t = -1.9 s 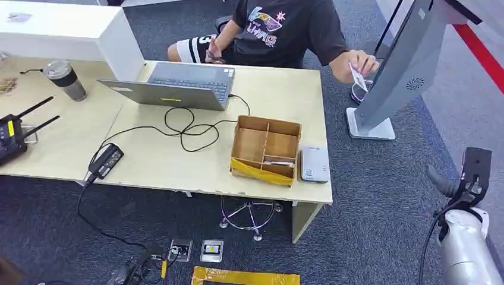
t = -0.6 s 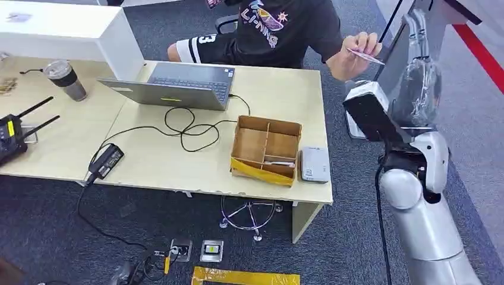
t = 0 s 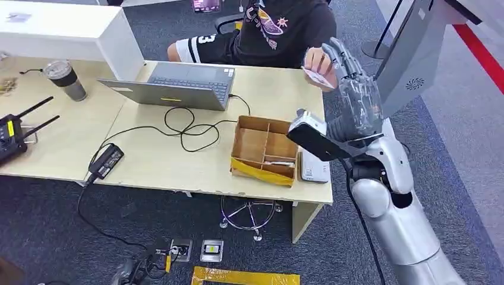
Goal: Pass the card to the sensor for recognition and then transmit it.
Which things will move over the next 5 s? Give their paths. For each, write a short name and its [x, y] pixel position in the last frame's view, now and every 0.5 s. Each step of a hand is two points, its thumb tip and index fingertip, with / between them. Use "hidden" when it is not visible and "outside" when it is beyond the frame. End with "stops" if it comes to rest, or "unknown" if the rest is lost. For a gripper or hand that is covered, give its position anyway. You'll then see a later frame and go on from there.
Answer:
white printed card: [317, 77] [293, 109] [287, 113] [287, 114] [289, 108] [293, 104] [296, 103] [312, 106] [329, 121] [329, 138] [321, 150]
right robot hand: [303, 116]/[324, 45] [290, 120]/[306, 53] [286, 119]/[301, 55] [288, 120]/[298, 59] [292, 113]/[293, 78] [295, 108]/[295, 94] [297, 106]/[296, 101] [311, 109]/[311, 103] [329, 124]/[330, 119] [332, 141]/[334, 136] [328, 154]/[328, 149]
human hand on the right: [309, 76]/[308, 67] [287, 98]/[281, 99] [281, 103]/[275, 106] [280, 105]/[273, 108] [283, 103]/[276, 106] [286, 100]/[280, 102] [268, 81]/[267, 75] [252, 62]/[252, 60] [244, 54]/[241, 60] [238, 53]/[236, 59] [237, 53]/[235, 59]

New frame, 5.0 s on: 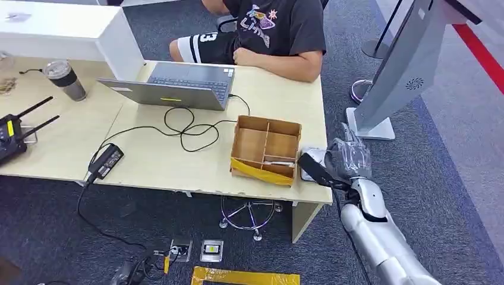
white printed card: [321, 150] [320, 159] [320, 166] [323, 169] [334, 156] [356, 111] [361, 52] [344, 28] [320, 63] [292, 68] [264, 74]
right robot hand: [328, 154]/[328, 149] [326, 161]/[326, 157] [326, 169]/[325, 164] [329, 173]/[327, 168] [337, 159]/[337, 153] [355, 114]/[356, 109] [361, 57]/[363, 51] [346, 32]/[347, 25] [323, 61]/[325, 34] [333, 82]/[332, 35] [350, 95]/[358, 47]
left robot hand: [165, 254]/[145, 254] [165, 254]/[145, 254] [165, 254]/[145, 254] [165, 254]/[145, 254] [165, 253]/[145, 254] [166, 252]/[146, 253] [167, 248]/[149, 249] stops
human hand on the left: outside outside outside outside outside [211, 39]/[201, 44] [210, 48]/[200, 54] [210, 30]/[201, 37] [207, 11]/[194, 13] [202, 28]/[189, 29] [200, 36]/[188, 37]
human hand on the right: [237, 53]/[235, 59] [238, 53]/[235, 59] [238, 53]/[235, 59] [238, 53]/[236, 59] [239, 53]/[236, 59] [245, 47]/[242, 55] [276, 20]/[272, 36] [302, 13]/[296, 34] [315, 45]/[309, 63] [290, 60]/[286, 69] [264, 68]/[258, 75]

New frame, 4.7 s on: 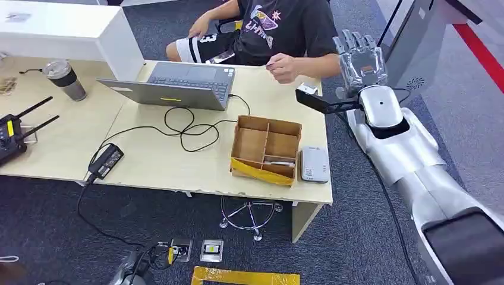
white printed card: [273, 65] [258, 80] [261, 79] [254, 90] hidden hidden hidden hidden hidden hidden hidden
right robot hand: [339, 90]/[335, 39] [358, 99]/[373, 52] [367, 117]/[406, 83] [380, 124]/[421, 105] [342, 139]/[380, 99] [301, 159]/[331, 101] [267, 181]/[280, 124] [264, 179]/[278, 130] [271, 176]/[279, 128] [276, 172]/[280, 126] [280, 175]/[282, 130]
left robot hand: [170, 245]/[153, 246] [169, 247]/[150, 248] [167, 250]/[147, 252] [162, 256]/[142, 257] [162, 257]/[142, 257] [162, 258]/[142, 257] [163, 258]/[143, 257] [164, 258]/[144, 257] [165, 256]/[145, 256] stops
human hand on the left: [200, 35]/[190, 37] [201, 37]/[187, 38] [201, 37]/[187, 38] [191, 37]/[178, 38] [199, 46]/[190, 51] [206, 54]/[199, 62] [208, 51]/[197, 58] [203, 35]/[192, 43] [198, 29]/[188, 34] stops
human hand on the right: [270, 61]/[267, 67] [259, 72]/[251, 80] [258, 82]/[253, 89] [251, 87]/[249, 93] [249, 88]/[247, 95] [248, 89]/[245, 96] stops

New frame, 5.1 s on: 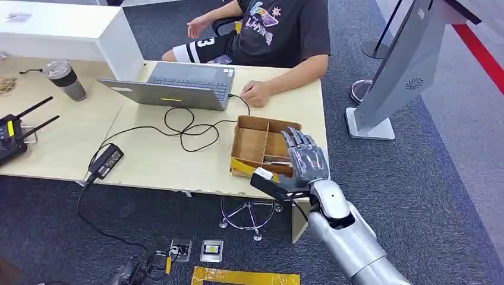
white key card: [279, 164] [279, 164] [279, 164] [279, 164] [279, 164] [279, 164] [279, 164] [279, 163] [279, 162] [279, 159] [285, 143]
right robot hand: [280, 176]/[282, 131] [282, 178]/[286, 135] [286, 172]/[288, 150] [288, 168]/[289, 156] [287, 170]/[288, 150] [286, 171]/[286, 144] [284, 171]/[284, 142] [281, 168]/[281, 148] [278, 165]/[277, 154] [276, 161]/[276, 154] [281, 145]/[281, 139]
human hand on the left: [198, 32]/[189, 36] [198, 32]/[190, 37] [197, 31]/[189, 36] [197, 31]/[189, 35] [197, 31]/[189, 35] [198, 31]/[190, 35] [198, 31]/[190, 36] [198, 31]/[190, 36] [198, 31]/[190, 37] [202, 33]/[195, 40] [206, 35]/[200, 44]

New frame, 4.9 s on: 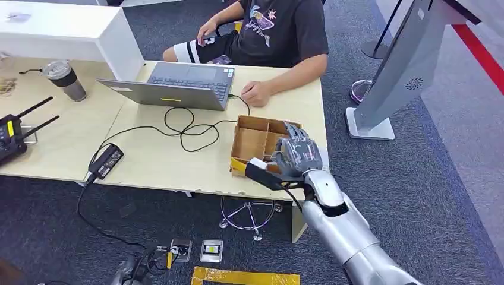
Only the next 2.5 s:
white printed card: hidden [260, 87] [291, 49] [294, 37] hidden [299, 85]
white key card: [280, 156] [308, 94] [313, 49] [304, 44] hidden [297, 91]
right robot hand: [276, 157]/[276, 151] [300, 97]/[299, 91] [313, 54]/[312, 46] [302, 49]/[300, 41] [309, 74]/[307, 59] [315, 101]/[314, 65]
human hand on the right: [245, 88]/[243, 95] [258, 85]/[252, 91] [296, 31]/[289, 51] [303, 26]/[296, 43] [312, 56]/[308, 68] [305, 78]/[297, 86]

